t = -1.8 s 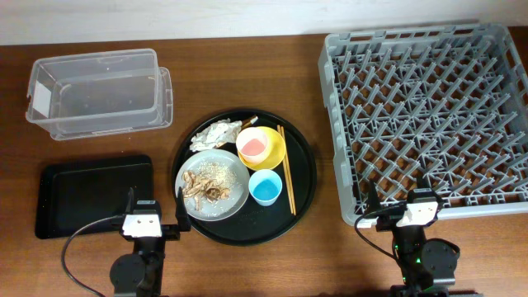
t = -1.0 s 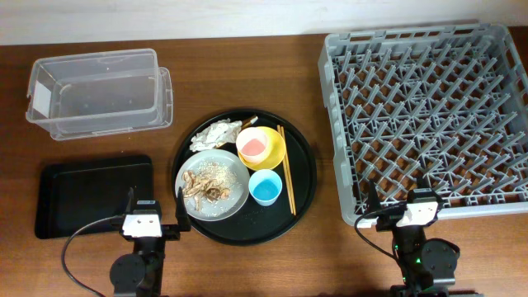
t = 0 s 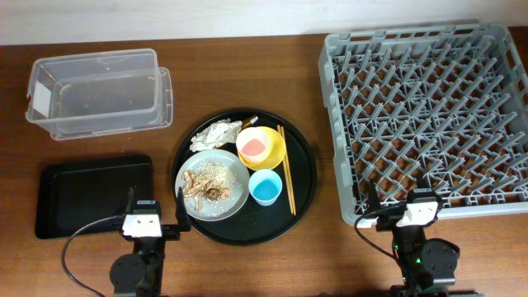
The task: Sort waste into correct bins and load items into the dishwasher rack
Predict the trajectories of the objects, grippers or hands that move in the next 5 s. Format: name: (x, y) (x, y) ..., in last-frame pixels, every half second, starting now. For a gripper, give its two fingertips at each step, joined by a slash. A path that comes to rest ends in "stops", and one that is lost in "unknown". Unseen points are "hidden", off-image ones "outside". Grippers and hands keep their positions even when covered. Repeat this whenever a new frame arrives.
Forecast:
large crumpled white napkin: (221, 132) (221, 132) (221, 132) (221, 132) (221, 132) (221, 132) (221, 132) (221, 132) (215, 131) (188, 104) (112, 58)
robot's left gripper: (132, 189)/(177, 188) (132, 189)/(177, 188) (132, 189)/(177, 188) (166, 178)/(213, 203) (154, 123)/(199, 135) (178, 114)/(218, 120) (196, 134)/(214, 133) (208, 141)/(214, 140) (206, 133)/(206, 133) (187, 91)/(187, 91) (89, 53)/(89, 53)

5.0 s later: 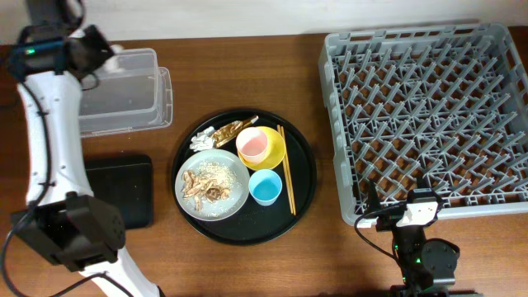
large crumpled white napkin: (112, 58) (95, 101) (89, 116) stops
robot's left gripper: (89, 53)/(89, 53) (103, 95)/(134, 70) (178, 124)/(209, 115) (198, 141)/(224, 144) (194, 138)/(218, 147) (197, 142)/(209, 145) (203, 142)/(203, 142) (191, 108)/(191, 108) (78, 74)/(116, 60) (144, 103)/(179, 99) (197, 131)/(222, 145)

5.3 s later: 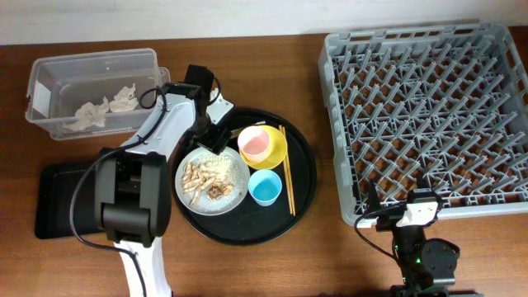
gold wrapper: (233, 134) (233, 133) (233, 132) (233, 131) (234, 131) (234, 130) hidden hidden hidden hidden (89, 108)
robot's left gripper: (199, 135)/(223, 149) (202, 135)/(223, 147) (204, 122)/(227, 135) (208, 122)/(230, 135) (212, 125)/(234, 137) (214, 128)/(235, 141) (222, 132)/(224, 133) (188, 76)/(188, 76) (91, 105)/(117, 76) (100, 116)/(127, 86) (79, 121)/(112, 89)

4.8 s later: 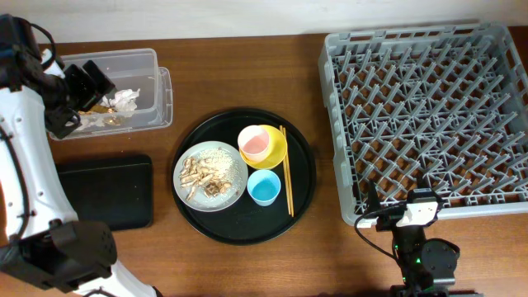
robot's left gripper: (81, 121)/(113, 88) (79, 125)/(112, 92) (70, 138)/(106, 104) (70, 186)/(94, 144) (65, 192)/(84, 148) stops
robot's right gripper: (373, 181)/(417, 177) (373, 181)/(417, 177) (373, 181)/(417, 177) (373, 181)/(417, 177) (351, 190)/(391, 173) (344, 211)/(380, 175) (365, 154)/(409, 116) (291, 150)/(288, 107) (233, 176)/(265, 159) (226, 180)/(259, 161) (225, 184)/(258, 168)

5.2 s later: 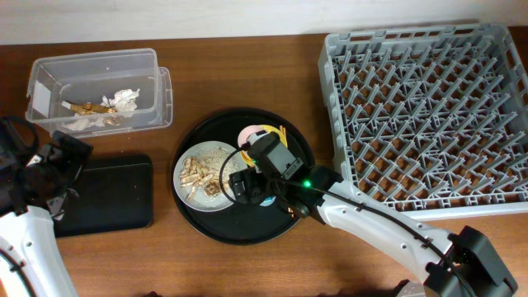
blue cup: (265, 187) (265, 187) hidden hidden hidden hidden (380, 95) (408, 89) (427, 86) (411, 93) (410, 102)
robot's right gripper: (232, 184)/(267, 171) (247, 187)/(265, 181) (243, 195)/(262, 188) (244, 185)/(248, 184) (247, 197)/(258, 193) (253, 185)/(253, 185) (362, 88)/(362, 88) (443, 86)/(443, 86) (434, 78)/(434, 78) (418, 85)/(418, 85) (420, 96)/(417, 104)

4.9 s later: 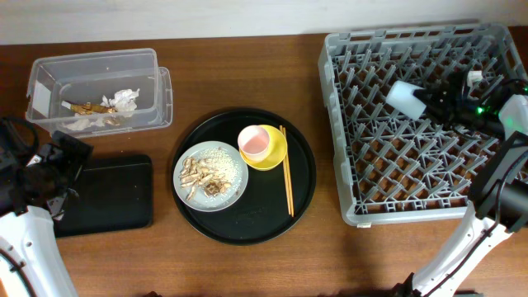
blue cup: (407, 100) (424, 111) (427, 129) hidden (427, 129) stops
pink cup: (254, 143) (254, 143) (254, 143) (254, 143) hidden hidden hidden hidden hidden (339, 92) (403, 107)
robot's right gripper: (416, 94)/(414, 97) (440, 104)/(445, 117) (434, 84)/(452, 99) (257, 107)/(285, 101) (230, 142)/(249, 137) (238, 145)/(242, 144) (234, 131)/(250, 127) (229, 152)/(244, 147) (238, 152)/(239, 152) (290, 100)/(290, 100) (404, 78)/(405, 78)

